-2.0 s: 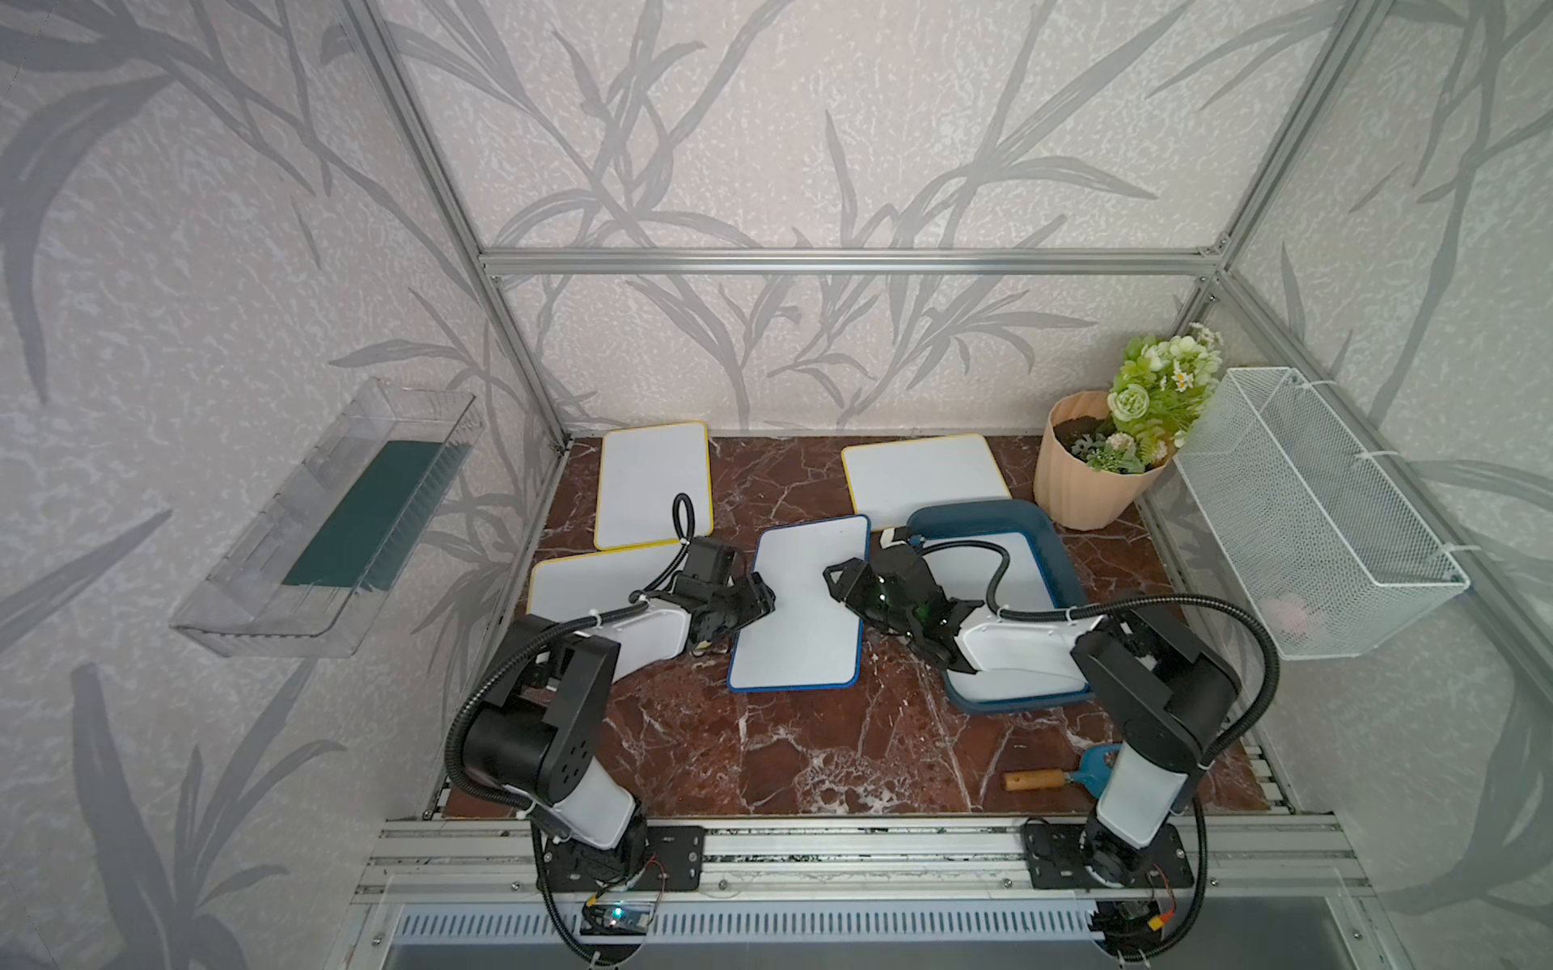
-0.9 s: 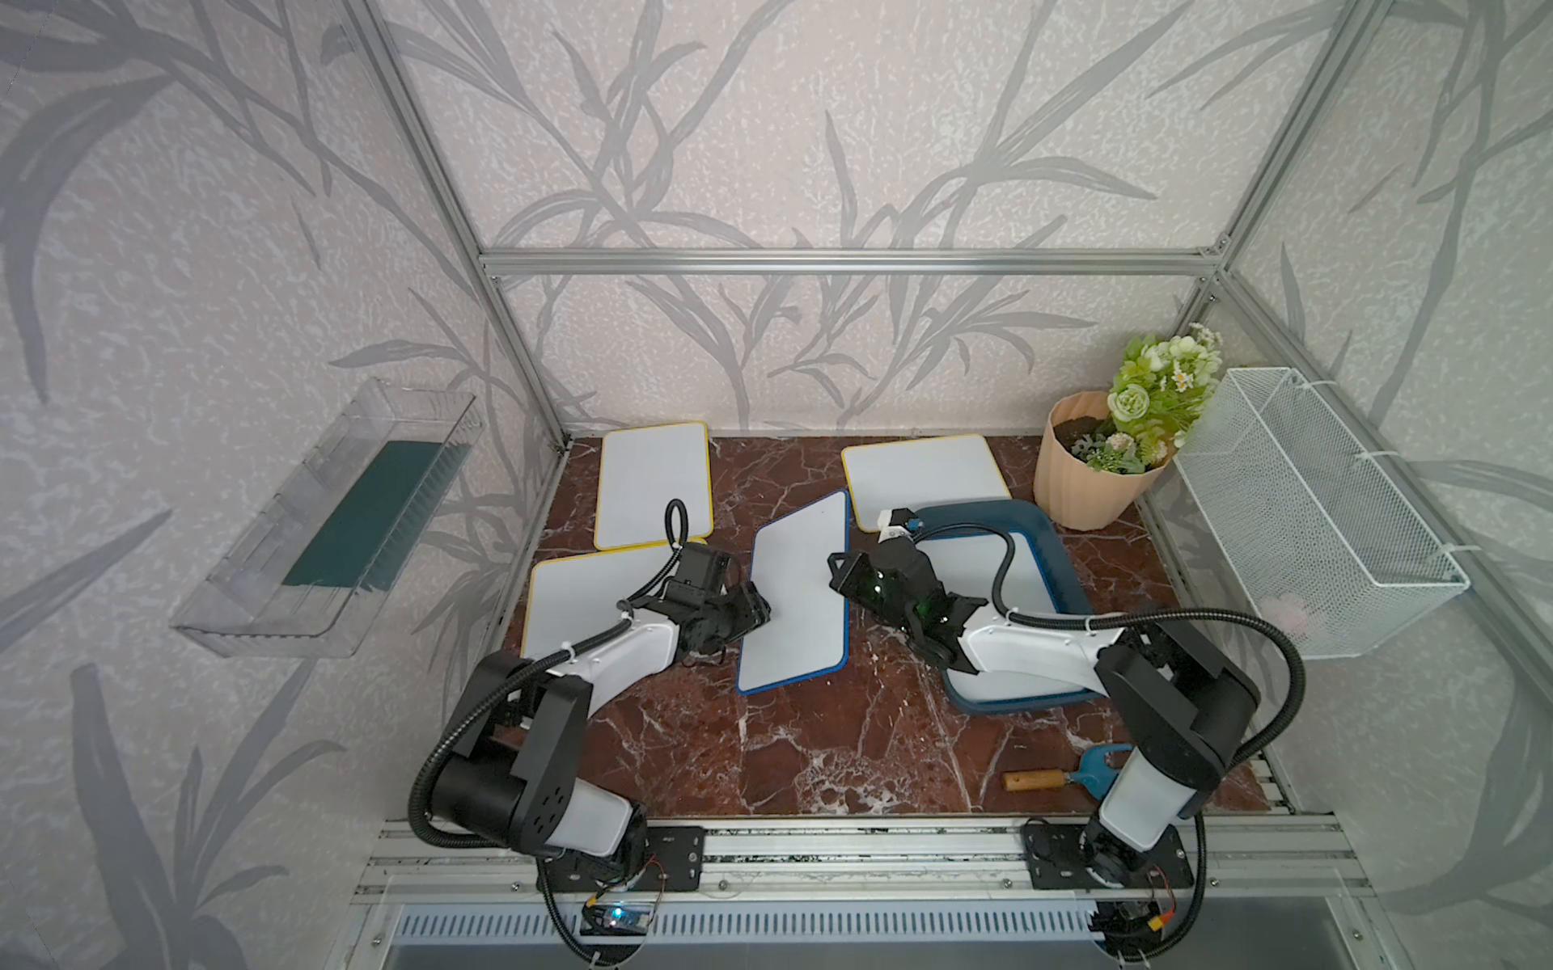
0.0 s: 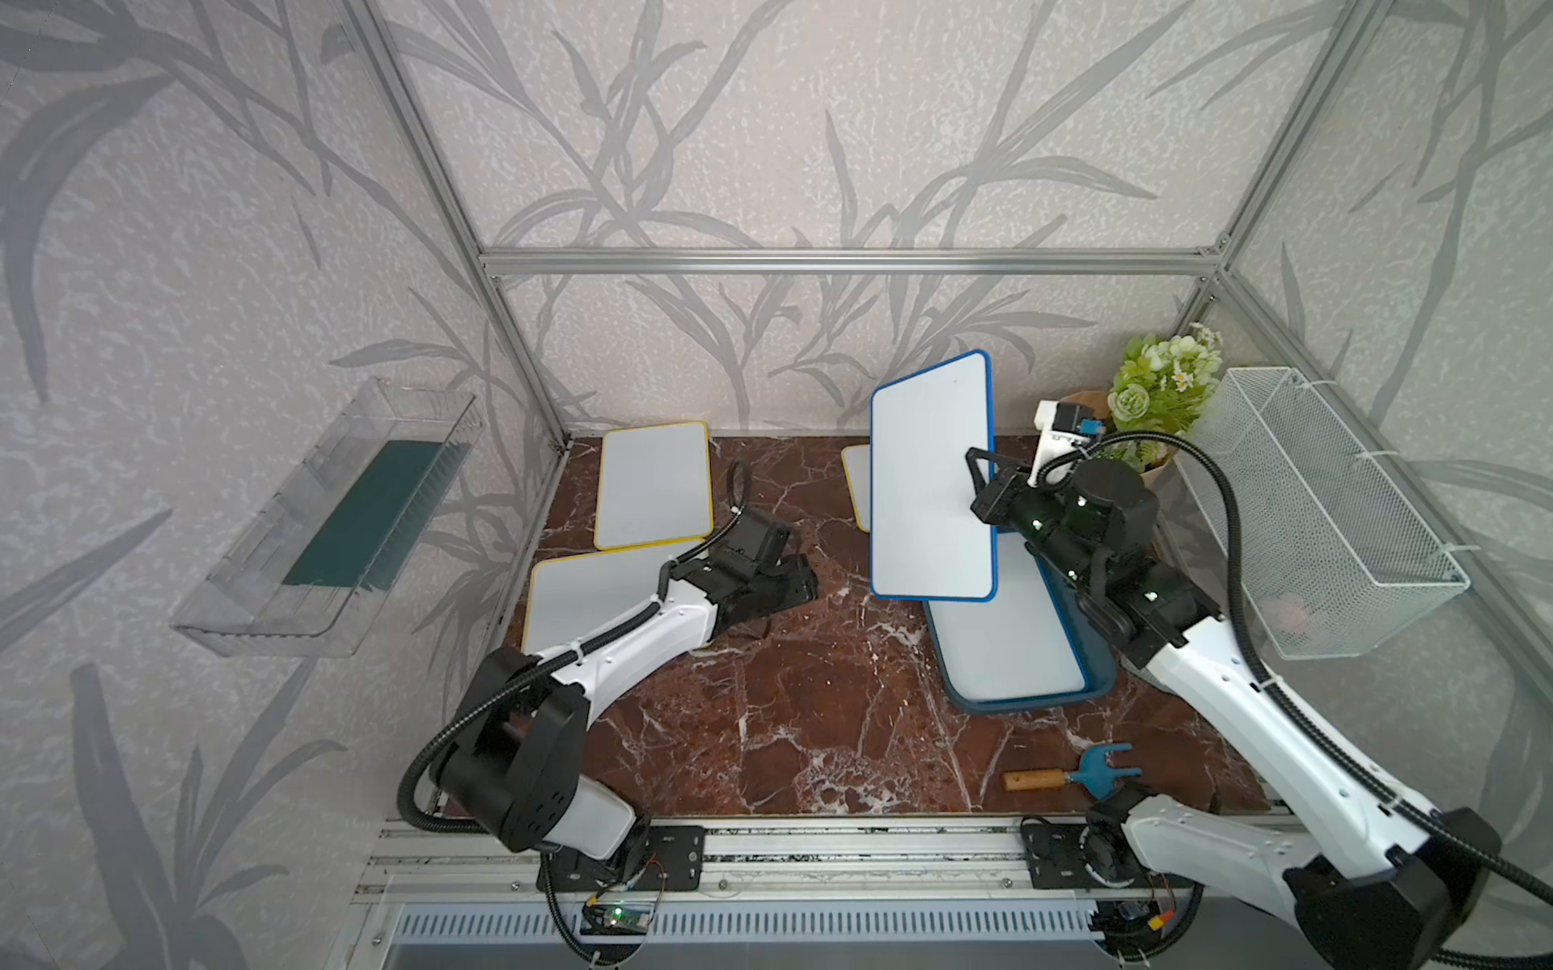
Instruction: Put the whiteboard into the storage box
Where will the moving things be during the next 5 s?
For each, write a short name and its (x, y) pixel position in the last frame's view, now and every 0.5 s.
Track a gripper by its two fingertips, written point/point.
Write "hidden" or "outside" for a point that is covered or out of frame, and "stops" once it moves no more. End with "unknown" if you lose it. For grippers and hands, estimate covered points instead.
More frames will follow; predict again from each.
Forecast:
blue-framed whiteboard: (932, 480) (1038, 504) (1048, 536) (1046, 541) (1029, 543) (964, 569) (936, 596) (922, 611) stops
blue storage box: (1005, 606) (1005, 606) (1005, 606) (1005, 606) (963, 616) (907, 612) (911, 619) stops
robot's left gripper: (781, 591)/(814, 580) (881, 583)/(910, 580) (901, 586)/(927, 584) (914, 585)/(921, 584) (875, 593)/(878, 592) (805, 595)/(808, 594) (829, 595)/(832, 595) (838, 596)/(840, 595) (837, 596)/(841, 595) stops
robot's right gripper: (965, 454)/(968, 455) (1068, 477)/(1072, 477) (1079, 507)/(1084, 508) (1078, 514)/(1082, 516) (1064, 514)/(1068, 516) (996, 534)/(999, 536) (961, 556)/(964, 557) (952, 574)/(954, 576) (943, 575)/(945, 577) (937, 574)/(951, 584) (942, 581)/(963, 596)

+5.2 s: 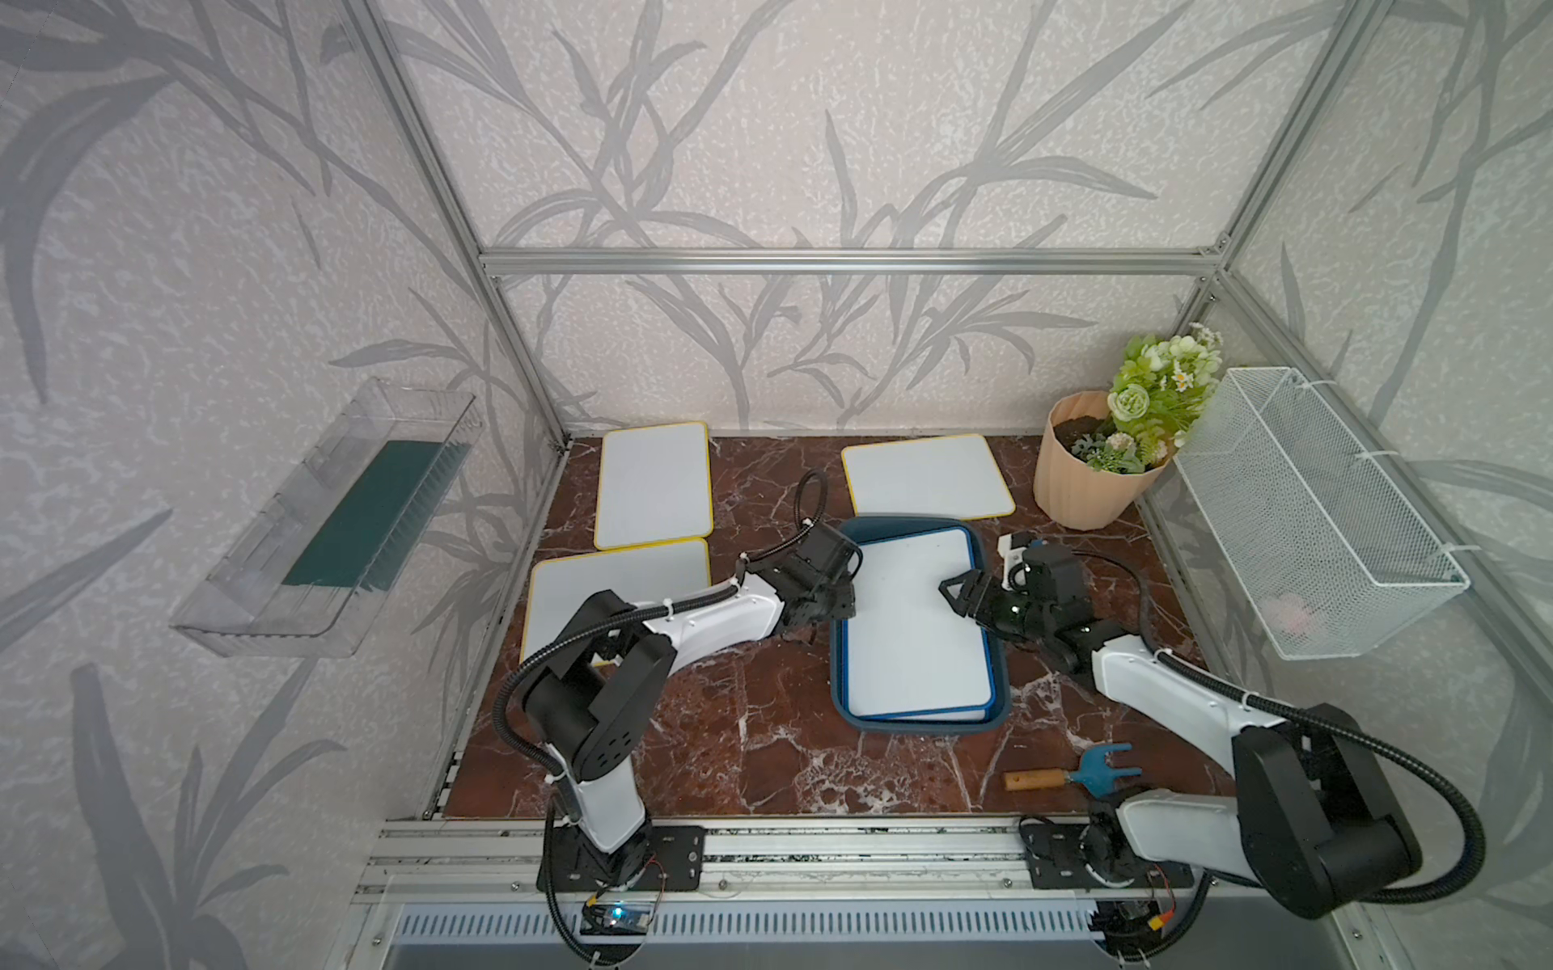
yellow-framed whiteboard: (616, 604) (616, 604) (616, 604) (616, 604) (616, 604) (616, 604) (616, 604) (638, 606) (691, 610) stops
robot's left gripper: (822, 598)/(849, 595) (815, 602)/(848, 598) (823, 613)/(854, 605) (865, 619)/(893, 606) (783, 602)/(831, 587) (692, 626)/(742, 609) (696, 629)/(744, 615) (717, 621)/(760, 607) (788, 618)/(830, 606) (786, 600)/(834, 591) (685, 594)/(736, 581)
robot's right gripper: (940, 587)/(966, 603) (943, 587)/(984, 602) (958, 585)/(1010, 593) (960, 583)/(1013, 592) (951, 582)/(1006, 589) (912, 612)/(967, 604) (895, 620)/(947, 604) (898, 622)/(951, 606) (906, 616)/(961, 604) (911, 613)/(966, 601) (872, 626)/(928, 604)

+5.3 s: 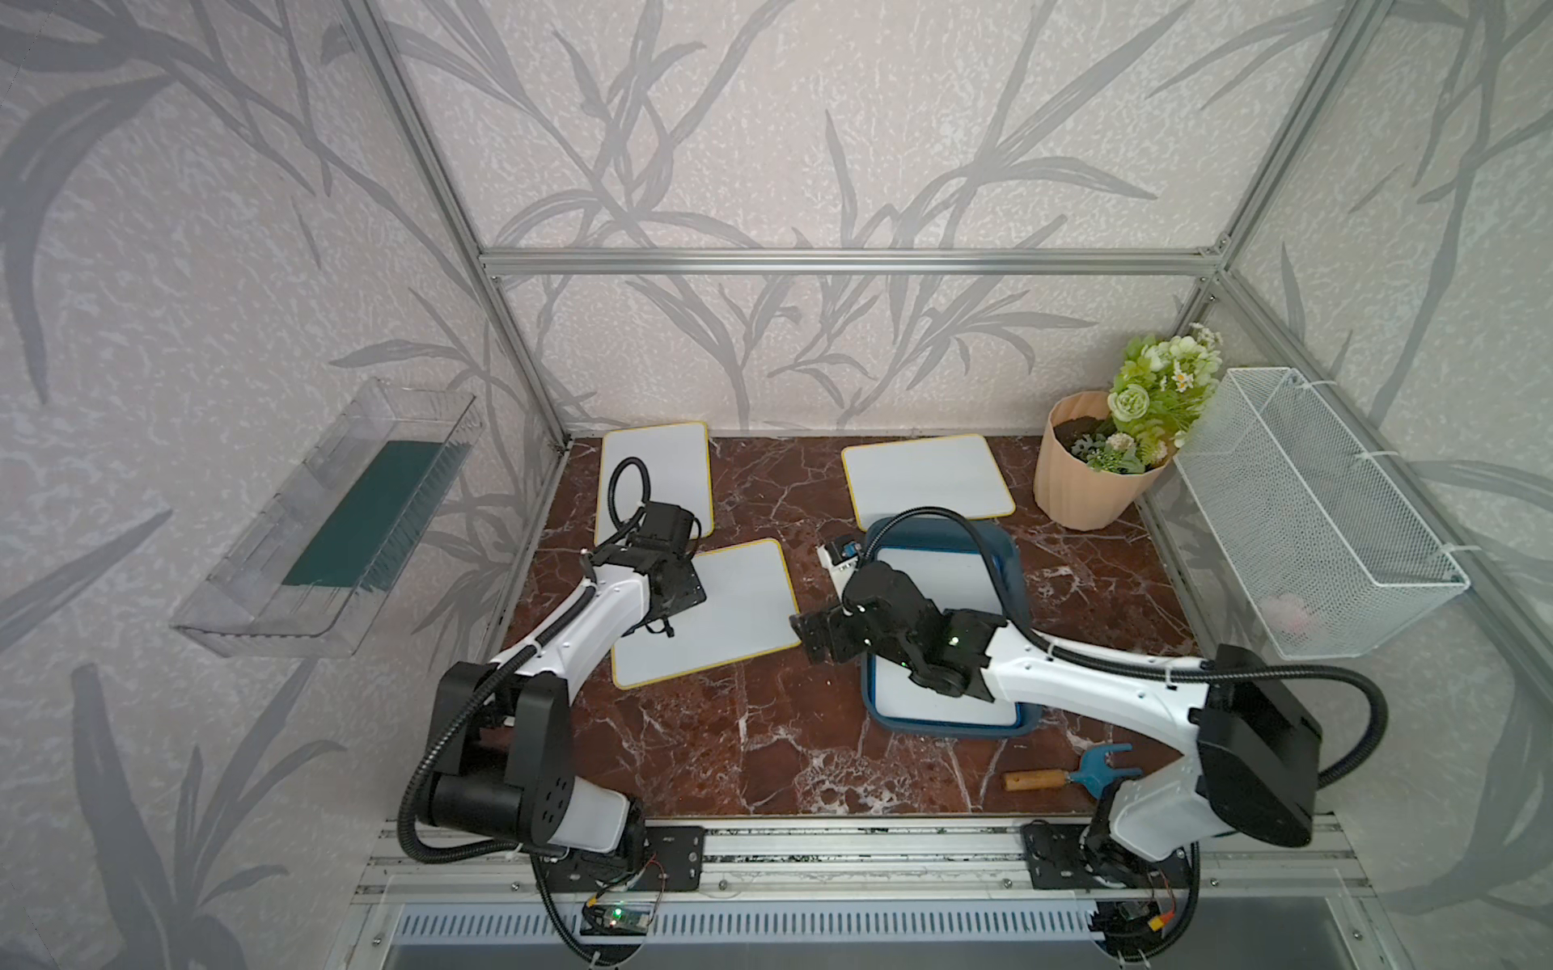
robot's left gripper: (634, 614)/(684, 593) (614, 630)/(662, 604) (608, 622)/(655, 594) (617, 635)/(660, 606) (612, 610)/(657, 584) (623, 621)/(670, 599) (603, 624)/(651, 602) (607, 622)/(653, 600) (613, 622)/(652, 600) (626, 622)/(668, 601) (646, 626)/(685, 603)
robot's right gripper: (795, 620)/(849, 593) (739, 618)/(793, 600) (737, 608)/(792, 601) (750, 592)/(805, 593) (760, 588)/(814, 589) (757, 586)/(811, 587) (754, 587)/(807, 588) (751, 588)/(804, 589) (747, 590)/(798, 592) (754, 588)/(805, 591) (774, 592)/(825, 595)

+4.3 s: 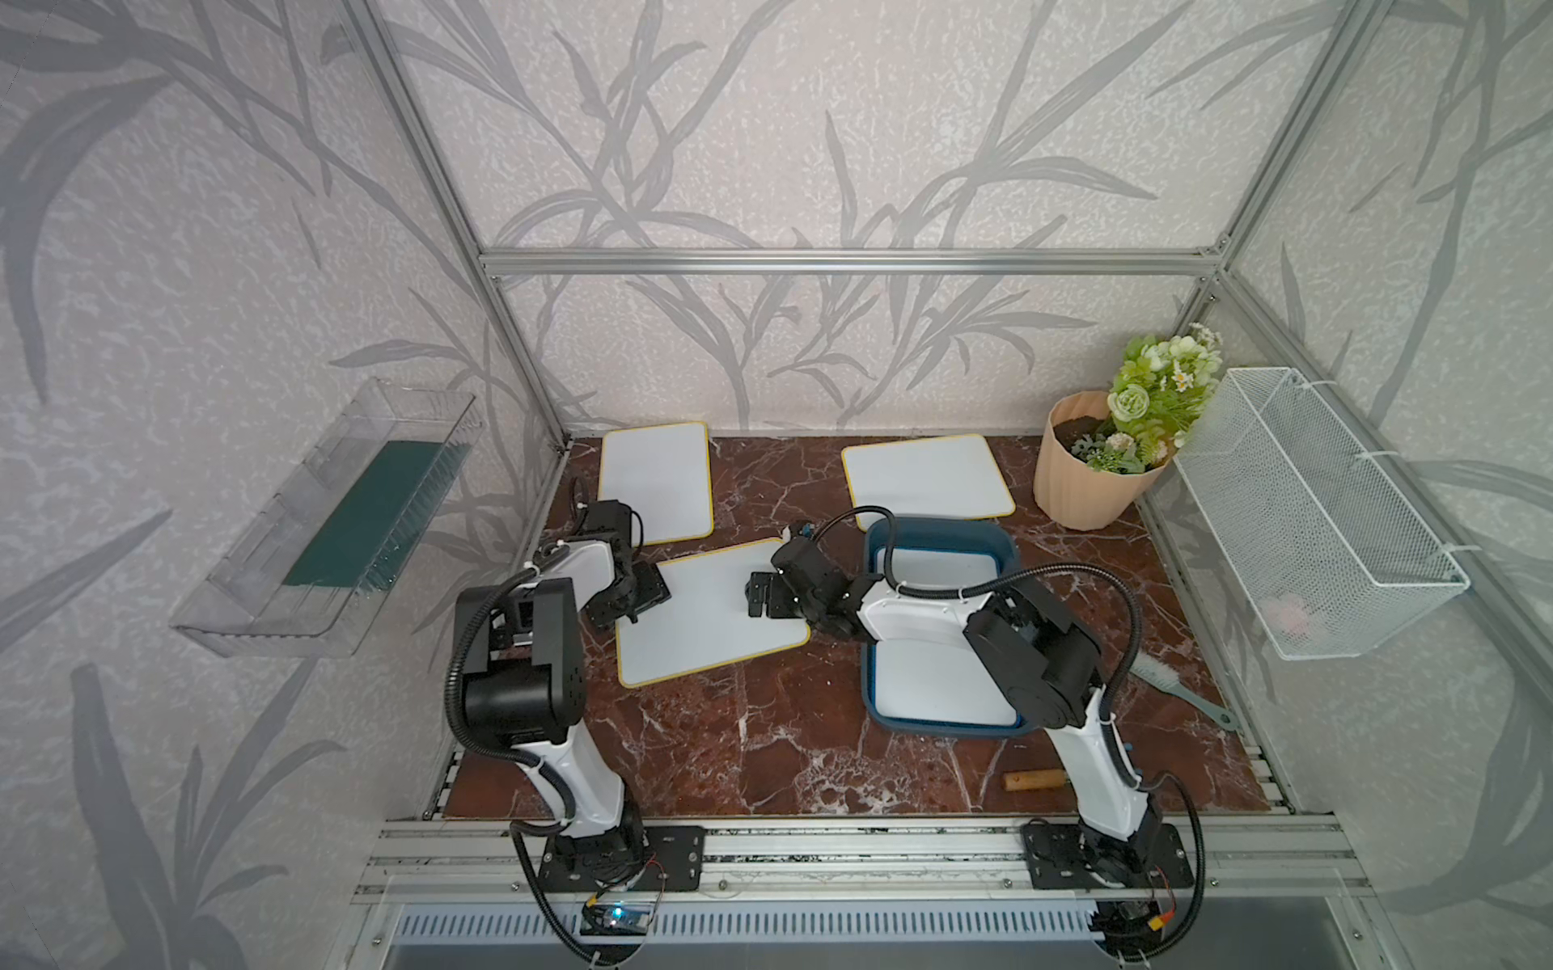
blue-framed whiteboard: (941, 635) (941, 635) (952, 636) (963, 638) (963, 638) (972, 639) (982, 640) stops
blue storage box: (946, 626) (946, 626) (957, 628) (967, 630) (968, 630) (977, 632) (986, 633) stops
yellow-framed whiteboard: (708, 611) (727, 613) (742, 612) (756, 611) (757, 611) (759, 610) stops
robot's left gripper: (618, 621)/(660, 599) (636, 627)/(676, 604) (661, 622)/(700, 601) (667, 620)/(705, 600) (669, 620)/(705, 600) (672, 605)/(706, 584) (674, 602)/(708, 582) stops
robot's right gripper: (746, 591)/(797, 592) (764, 589)/(816, 593) (790, 598)/(842, 602) (797, 598)/(850, 600) (791, 599)/(844, 600) (797, 591)/(847, 607) (805, 588)/(849, 614) (802, 597)/(852, 614) (802, 597)/(857, 607) (808, 601)/(863, 612) (804, 600)/(857, 619)

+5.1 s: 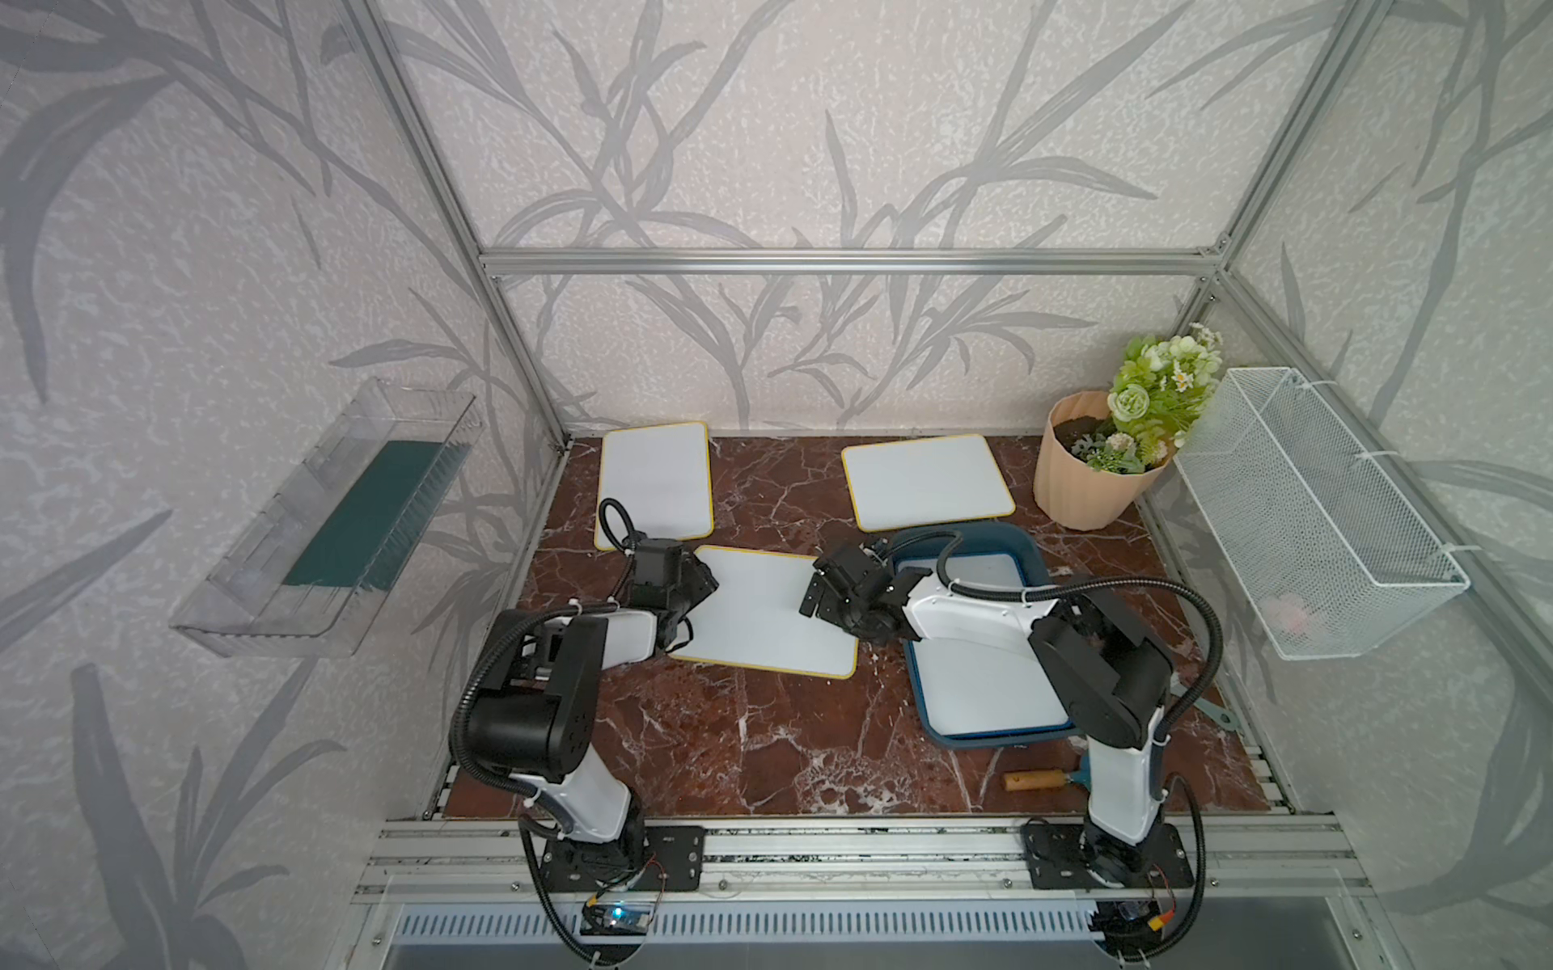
robot's right gripper: (804, 602)/(855, 626) (811, 600)/(854, 631) (820, 598)/(852, 633) (825, 596)/(852, 636) (819, 595)/(848, 627) (789, 585)/(816, 610) (782, 571)/(806, 592) (785, 554)/(799, 568) (792, 555)/(801, 563) (805, 571)/(810, 574) (806, 571)/(809, 572)

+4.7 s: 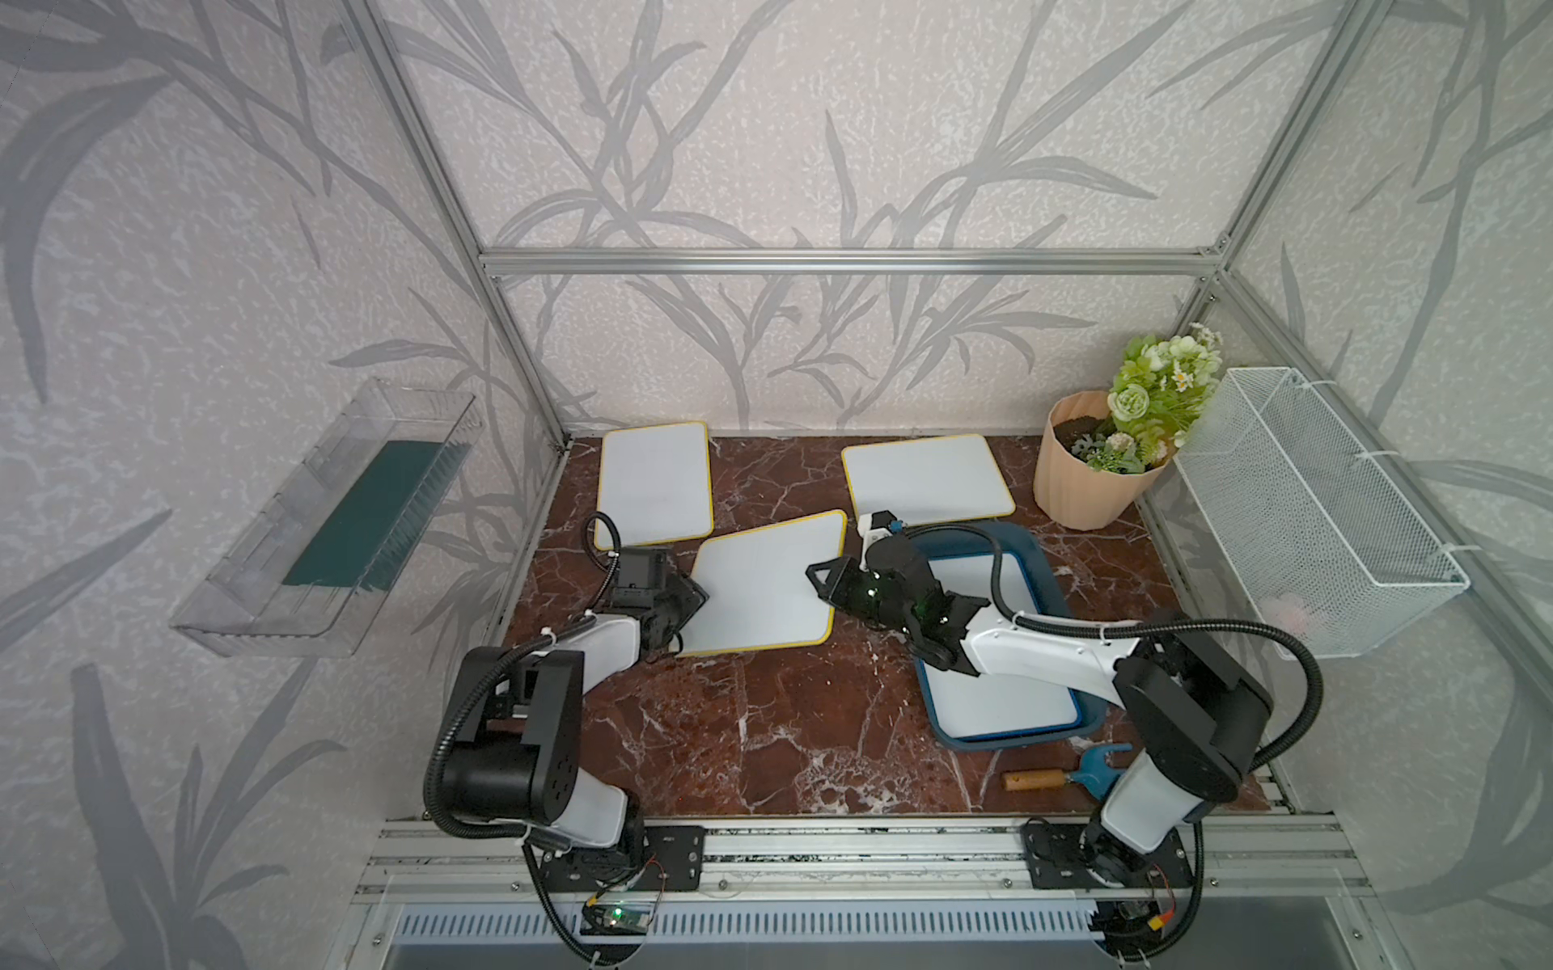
yellow-framed whiteboard: (760, 587) (767, 579) (777, 569) (806, 529) (834, 483) (853, 447) (857, 449) (848, 453) (845, 462) (846, 466) (837, 475)
robot's left gripper: (678, 616)/(702, 590) (685, 611)/(712, 586) (701, 612)/(730, 589) (721, 584)/(749, 561) (744, 563)/(765, 536) (763, 524)/(771, 495) (773, 488)/(772, 461) (786, 481)/(784, 461) (786, 467)/(786, 467) stops
robot's right gripper: (806, 571)/(810, 574) (806, 570)/(808, 572) (820, 557)/(823, 557) (852, 524)/(855, 525) (874, 477)/(877, 478) (907, 455)/(909, 457) (910, 466)/(911, 468) (907, 470)/(907, 473) (901, 477)/(901, 480) (898, 486)/(897, 497) (886, 507)/(893, 534)

